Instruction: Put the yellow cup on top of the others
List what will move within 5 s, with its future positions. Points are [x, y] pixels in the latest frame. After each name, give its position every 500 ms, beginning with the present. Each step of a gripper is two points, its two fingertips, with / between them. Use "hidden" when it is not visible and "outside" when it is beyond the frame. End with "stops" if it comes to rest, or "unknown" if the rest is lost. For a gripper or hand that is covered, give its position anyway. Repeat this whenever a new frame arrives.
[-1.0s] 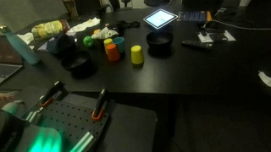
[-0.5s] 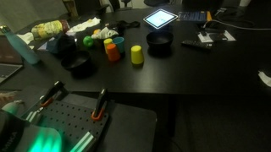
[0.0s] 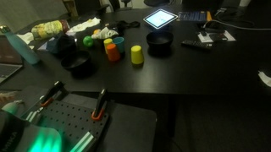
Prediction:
yellow cup: [137, 55] [137, 55] [137, 55] [137, 55] [137, 55] [137, 55] [137, 55] [137, 55] [136, 55] [125, 42] [113, 28]
robot gripper: outside outside outside outside outside [129, 36]/[141, 41] [131, 43]/[142, 48] [132, 48]/[143, 54] [132, 49]/[140, 54] [119, 35]/[129, 39] [106, 22]/[117, 24]

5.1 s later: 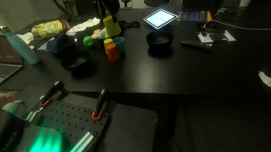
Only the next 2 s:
yellow cup: [112, 27] [111, 30] [109, 33] [111, 35] [111, 35]
robot gripper: [104, 21]/[116, 22] [103, 24]/[114, 25] [101, 27]/[113, 28] [102, 29]/[115, 30] [103, 30]/[116, 31]

